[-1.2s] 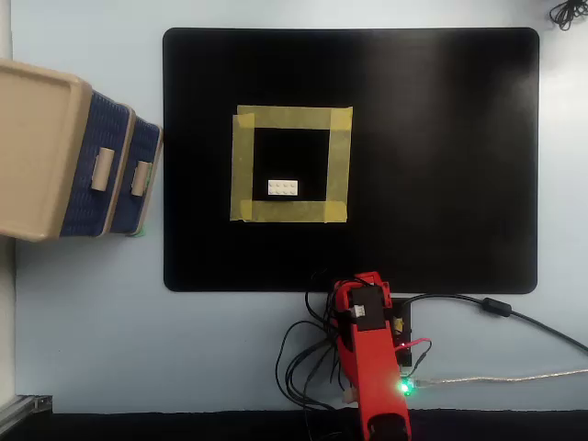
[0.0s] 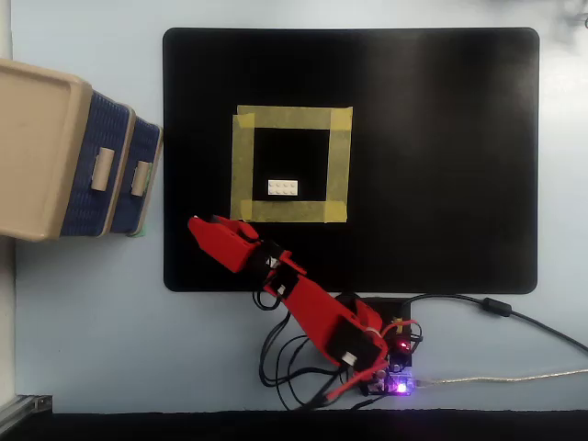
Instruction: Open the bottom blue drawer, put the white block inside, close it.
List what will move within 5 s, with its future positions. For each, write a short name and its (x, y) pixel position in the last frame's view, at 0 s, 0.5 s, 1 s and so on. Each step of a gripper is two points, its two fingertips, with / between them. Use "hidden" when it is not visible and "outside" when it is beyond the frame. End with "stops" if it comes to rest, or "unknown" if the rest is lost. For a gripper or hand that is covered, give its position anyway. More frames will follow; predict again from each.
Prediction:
blue drawer with beige handle: (101, 170) (101, 170) (101, 170) (130, 177) (163, 186) stops
white block: (283, 187) (283, 187) (283, 187) (283, 187) (283, 187) (283, 187) hidden hidden hidden (213, 177) (183, 176)
red gripper: (190, 220)/(213, 218) (149, 190)/(169, 189) (133, 176)/(149, 177) (164, 180)/(176, 184) (209, 205)/(230, 204) (237, 228)/(273, 218) (257, 209)/(288, 199) (274, 194)/(296, 184) (270, 181)/(284, 173) (226, 177)/(247, 168) (171, 174)/(194, 169)

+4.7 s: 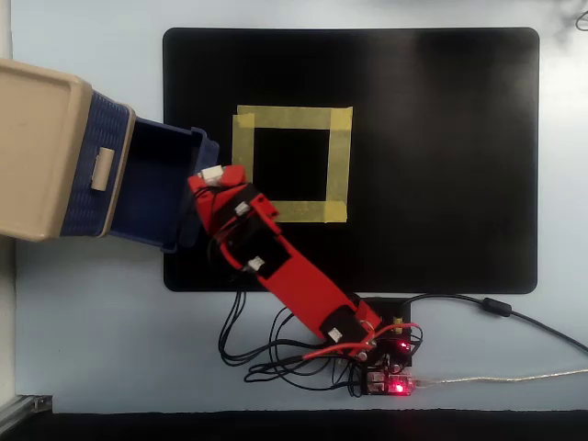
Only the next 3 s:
blue drawer with beige handle: (163, 186) (163, 186) (163, 186) (163, 186) (141, 180) (119, 174) (101, 170)
white block: (213, 177) (164, 175) hidden (160, 217) hidden hidden hidden
red gripper: (199, 179)/(224, 170) (152, 170)/(175, 169) (149, 186)/(198, 185) (196, 204)/(235, 191) (250, 216)/(279, 207) (304, 229)/(322, 224) (347, 239)/(356, 237)

